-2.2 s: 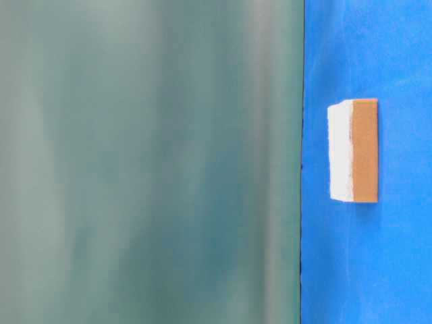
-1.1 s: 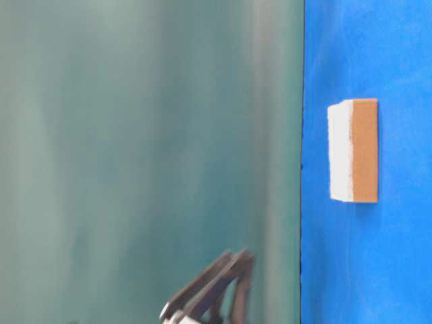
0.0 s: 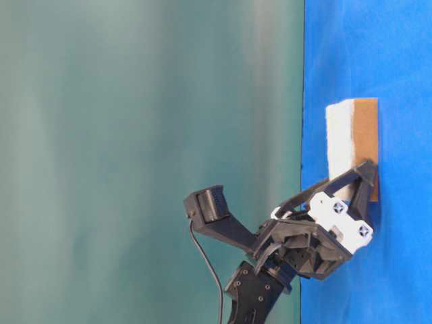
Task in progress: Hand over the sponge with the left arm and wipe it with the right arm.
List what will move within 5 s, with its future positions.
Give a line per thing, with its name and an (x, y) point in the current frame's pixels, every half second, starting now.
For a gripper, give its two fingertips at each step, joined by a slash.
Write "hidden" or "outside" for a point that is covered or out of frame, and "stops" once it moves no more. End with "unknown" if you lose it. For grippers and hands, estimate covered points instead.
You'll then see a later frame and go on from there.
white and orange sponge: (352, 150) (330, 161) (271, 164) (259, 173) (259, 173) (262, 175) (270, 177) (280, 175) (277, 159) (273, 147) (346, 153)
left gripper: (373, 163)/(346, 173) (341, 176)/(334, 178) (286, 182)/(281, 183) (275, 193)/(277, 193) (274, 193)/(276, 193) (274, 194)/(276, 194) (276, 196)/(278, 196) (272, 192)/(274, 193) (247, 240)/(243, 232) (213, 297)/(206, 288) (200, 313)/(194, 307)
right gripper: outside outside outside outside (166, 86)/(168, 79) (231, 152)/(226, 142) (266, 168)/(260, 161) (276, 164)/(272, 160) (272, 145)/(268, 142) (269, 133)/(264, 130) (339, 140)/(333, 137)

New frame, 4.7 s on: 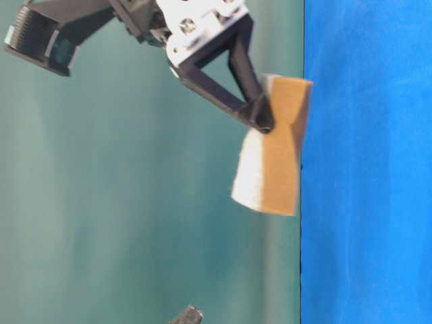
white and orange sponge: (273, 146) (373, 155) (393, 154) (384, 147) (402, 147) (426, 149) (391, 138) (376, 138) (431, 148) (427, 140) (391, 140)
left gripper: (200, 313)/(194, 307) (200, 313)/(194, 307) (203, 314)/(197, 308) (203, 313)/(197, 308) (202, 313)/(196, 307) (202, 313)/(196, 307) (205, 315)/(199, 309) (208, 317)/(202, 311) stops
right gripper: (269, 131)/(265, 128) (367, 143)/(360, 140) (387, 144)/(380, 140) (379, 138)/(373, 136) (408, 133)/(402, 130) (431, 130)/(430, 127) (390, 125)/(386, 122) (379, 127)/(371, 124) (431, 124)/(431, 121) (431, 126)/(421, 124) (386, 130)/(379, 127)

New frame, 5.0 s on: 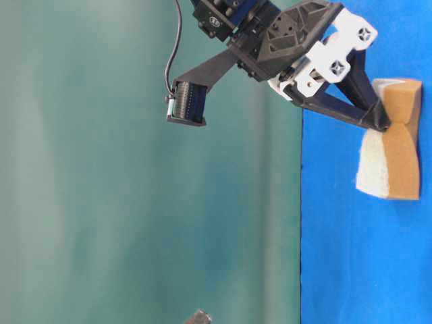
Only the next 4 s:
right gripper: (386, 130)/(379, 127) (391, 131)/(380, 128) (388, 132)/(360, 129) (333, 133)/(310, 131) outside outside outside outside outside

